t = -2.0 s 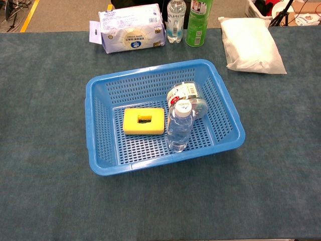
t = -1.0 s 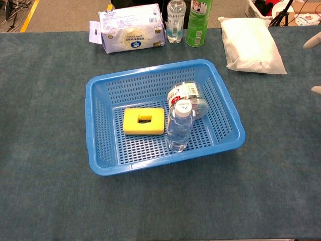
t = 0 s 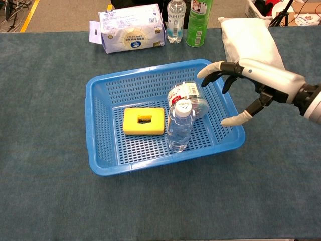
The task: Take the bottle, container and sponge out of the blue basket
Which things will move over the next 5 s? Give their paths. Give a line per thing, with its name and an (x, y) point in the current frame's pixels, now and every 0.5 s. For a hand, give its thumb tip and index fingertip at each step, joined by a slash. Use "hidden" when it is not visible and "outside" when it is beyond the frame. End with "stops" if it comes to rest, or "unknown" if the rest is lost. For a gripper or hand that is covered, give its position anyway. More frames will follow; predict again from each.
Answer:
clear water bottle with white cap: (181, 126) (181, 126) (181, 126) (180, 126) (178, 125) (179, 120) (204, 80) (270, 31) (251, 52) (238, 64) (236, 70)
right robot hand: (222, 123)/(198, 76) (198, 133)/(173, 89) (192, 135)/(167, 94) (187, 133)/(169, 100) (183, 131)/(168, 104) (184, 128)/(169, 101) (212, 86)/(195, 57) (278, 32)/(263, 6) (254, 55)/(247, 34) (241, 67)/(236, 46) (248, 65)/(243, 25)

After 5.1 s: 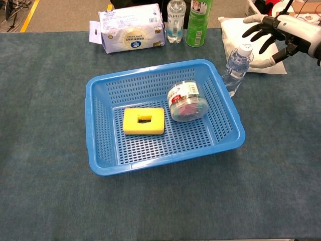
round clear plastic container: (188, 101) (188, 101) (188, 101) (188, 101) (188, 101) (188, 101) (188, 103) (188, 105) (186, 102) (196, 87) (248, 69)
right robot hand: (249, 65)/(244, 21) (251, 53)/(232, 3) (231, 69)/(202, 16) (205, 93)/(176, 52) (199, 103)/(174, 75) (200, 104)/(176, 79) (198, 111)/(175, 87) (195, 116)/(174, 94) (192, 112)/(173, 89) (206, 97)/(184, 70) (265, 76)/(236, 47)

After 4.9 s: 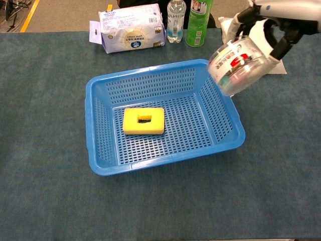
round clear plastic container: (239, 66) (284, 81) (272, 100) (265, 106) (260, 103) stops
right robot hand: (257, 73)/(227, 43) (300, 88)/(271, 63) (283, 104)/(260, 81) (276, 100)/(249, 70) (276, 85)/(249, 47) (289, 51)/(265, 3) outside outside outside outside outside
left robot hand: outside outside outside outside outside (0, 89)/(5, 72) (42, 100)/(55, 84) (81, 113)/(98, 96) (95, 118)/(120, 86) (116, 122)/(141, 92) (121, 127)/(146, 98)

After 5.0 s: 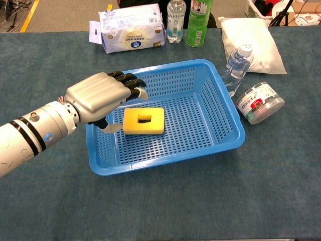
yellow sponge: (143, 121) (143, 121) (137, 124) (126, 125) (123, 125) (123, 125) (123, 125) (123, 125) (122, 127) (120, 129) (118, 123)
blue plastic basket: (162, 117) (162, 117) (153, 122) (137, 126) (133, 126) stops
left robot hand: (121, 127)/(146, 98) (109, 128)/(137, 96) (95, 125)/(124, 93) (84, 122)/(111, 88) (94, 126)/(120, 96) (107, 134)/(132, 106) (108, 138)/(132, 111) (111, 138)/(135, 111) (112, 138)/(133, 113) (113, 139)/(130, 116) (110, 133)/(126, 108)

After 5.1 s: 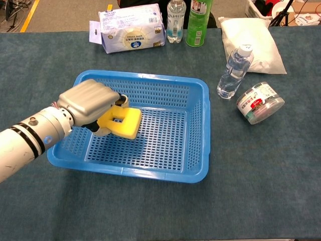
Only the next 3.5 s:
yellow sponge: (117, 121) (97, 87) (63, 64) (48, 76) (61, 98) (63, 100) stops
left robot hand: (109, 131)/(125, 105) (91, 101)/(102, 70) (60, 80)/(66, 48) (41, 85)/(46, 54) (29, 86)/(36, 48) (9, 83)/(13, 45) outside outside

